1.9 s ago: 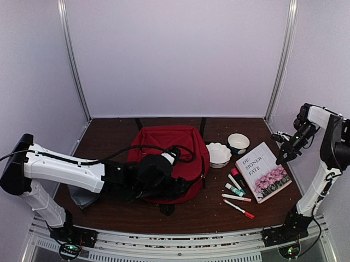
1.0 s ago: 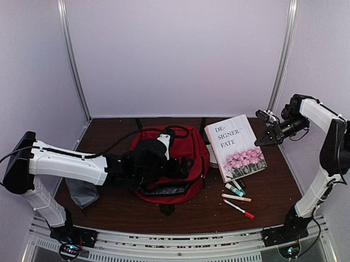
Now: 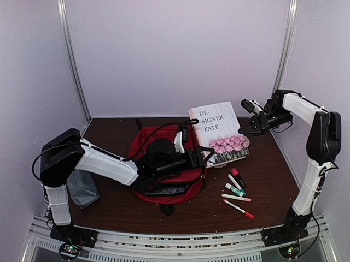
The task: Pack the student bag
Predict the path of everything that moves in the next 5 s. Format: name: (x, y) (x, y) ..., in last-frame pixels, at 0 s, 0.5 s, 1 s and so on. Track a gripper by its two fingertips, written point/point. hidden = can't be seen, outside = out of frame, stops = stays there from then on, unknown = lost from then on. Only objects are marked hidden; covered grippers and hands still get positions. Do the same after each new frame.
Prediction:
white book with pink flowers: (219, 134) (216, 134) (194, 126) (156, 131) (123, 162) (118, 174) (120, 182) (138, 190) (151, 190) (156, 186) (161, 182)
robot's left gripper: (204, 154)/(214, 151) (211, 152)/(214, 150) (187, 145)/(190, 143) (140, 154)/(144, 152) (108, 184)/(112, 182) (100, 189)/(106, 188) (98, 194)/(103, 193) (118, 204)/(122, 203) (148, 203)/(151, 201) (153, 198)/(155, 196) (145, 194)/(147, 192)
robot's right gripper: (239, 133)/(239, 133) (239, 132)/(239, 132) (242, 126)/(239, 132) (216, 150)/(219, 133) (184, 181)/(183, 158) (163, 196)/(159, 177) (157, 166)/(157, 166) (162, 120)/(162, 120) (163, 131)/(163, 130) (169, 140)/(169, 140) (167, 146)/(168, 146)

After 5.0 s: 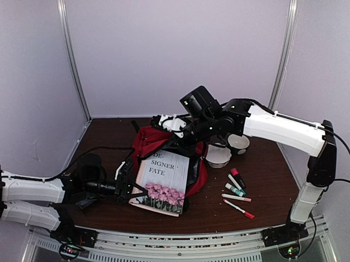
white book with pink flowers: (161, 182) (168, 177) (170, 168) (172, 160) (172, 156) stops
robot's left gripper: (145, 194)/(147, 192) (156, 189)/(158, 186) (155, 177)/(157, 174) (162, 163)/(165, 160) (152, 163)/(161, 158) (144, 167)/(157, 163) (163, 184)/(163, 184) (165, 172)/(165, 172) (169, 169)/(169, 168) (145, 185)/(152, 184) (84, 189)/(99, 184)
robot's right gripper: (167, 146)/(168, 146) (163, 147)/(163, 146) (161, 150)/(161, 150) (160, 150)/(160, 150) (160, 150)/(160, 150) (160, 150)/(160, 150) (160, 150)/(160, 150) (160, 152)/(160, 152) (162, 151)/(162, 151) (172, 148)/(173, 148) (171, 150)/(171, 150)

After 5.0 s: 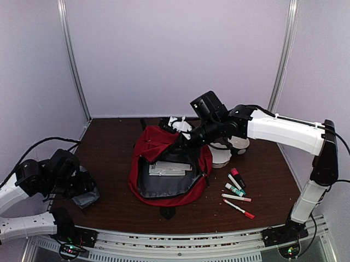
grey fabric pouch: (82, 187) (82, 187) (83, 187) (95, 189) (106, 190) (107, 189) (111, 187) (114, 187) stops
robot's left gripper: (81, 189)/(96, 184) (66, 188)/(82, 181) (80, 183)/(86, 181) (101, 182)/(101, 182) (95, 174)/(107, 170) (90, 200)/(99, 193) (99, 188)/(99, 187) (109, 176)/(109, 176) (98, 173)/(113, 174) (101, 182)/(116, 180) (113, 185)/(121, 183)
robot's right gripper: (170, 151)/(170, 151) (166, 179)/(167, 175) (166, 176)/(168, 170) stops

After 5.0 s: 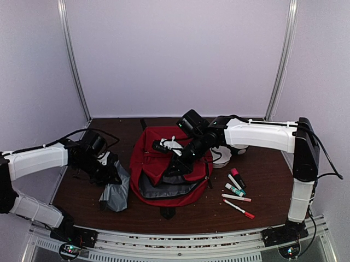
grey fabric pouch: (115, 187) (111, 172) (128, 174) (149, 184) (167, 179) (180, 180) (189, 183) (175, 182) (171, 171) (176, 166) (172, 164)
robot's left gripper: (114, 184)/(121, 183) (109, 169)/(110, 169) (126, 165)/(127, 165) (154, 181)/(154, 181) (169, 174)/(169, 174) (185, 174)/(185, 174) (192, 180)/(192, 180) (171, 176)/(171, 176) (165, 162)/(165, 162) (173, 155)/(173, 155) (168, 155)/(168, 154)
robot's right gripper: (167, 174)/(167, 172) (163, 164)/(163, 164) (156, 133)/(157, 132) (156, 133)/(157, 133) (159, 136)/(159, 136) (160, 136)/(160, 136) (161, 140)/(162, 140) (163, 141)/(163, 141) (160, 148)/(161, 148) (161, 145)/(161, 145) (165, 141)/(165, 140)

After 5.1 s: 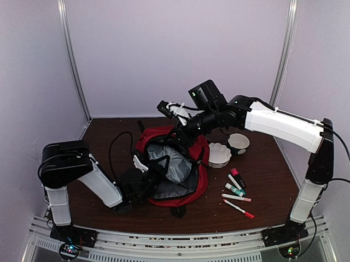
grey fabric pouch: (171, 163) (174, 166) (177, 172) (176, 176) (176, 176) (176, 176) (176, 176) (175, 176) (172, 173) (170, 172) hidden
robot's left gripper: (168, 157)/(168, 157) (170, 163)/(172, 157) (168, 171)/(172, 161) (168, 181)/(172, 174) (176, 177)/(176, 177) (174, 176)/(174, 175) (172, 176)/(172, 175) (172, 174)/(172, 174) (163, 173)/(169, 166) (134, 164)/(141, 159) (133, 152)/(144, 155)
robot's right gripper: (165, 140)/(165, 140) (168, 146)/(171, 140) (187, 138)/(189, 130) (204, 195)/(203, 192) (201, 192)/(197, 183) (203, 192)/(198, 185) (203, 191)/(198, 185) (199, 186)/(199, 186) (200, 179)/(199, 179) (196, 181)/(196, 181) (204, 177)/(201, 170)

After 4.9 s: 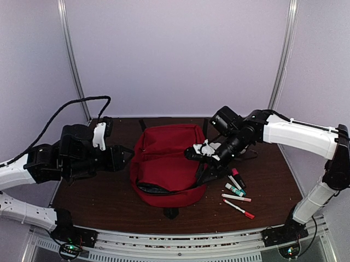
robot's left gripper: (124, 153)/(134, 153) (181, 153)/(190, 157) (197, 172)/(205, 175) (198, 177)/(205, 179) (197, 178)/(201, 180) (198, 178)/(205, 181) (201, 184)/(202, 184) (192, 162)/(192, 162) (188, 168)/(188, 168) (184, 175)/(184, 176) (182, 171)/(182, 171)
robot's right gripper: (199, 183)/(197, 177) (213, 156)/(214, 152) (216, 161)/(218, 158) (215, 165)/(217, 163) (215, 166)/(217, 164) (215, 168)/(217, 165) (215, 168)/(217, 165) (214, 168)/(216, 166) (205, 167)/(206, 162) (211, 175)/(206, 162) (195, 170)/(191, 158)

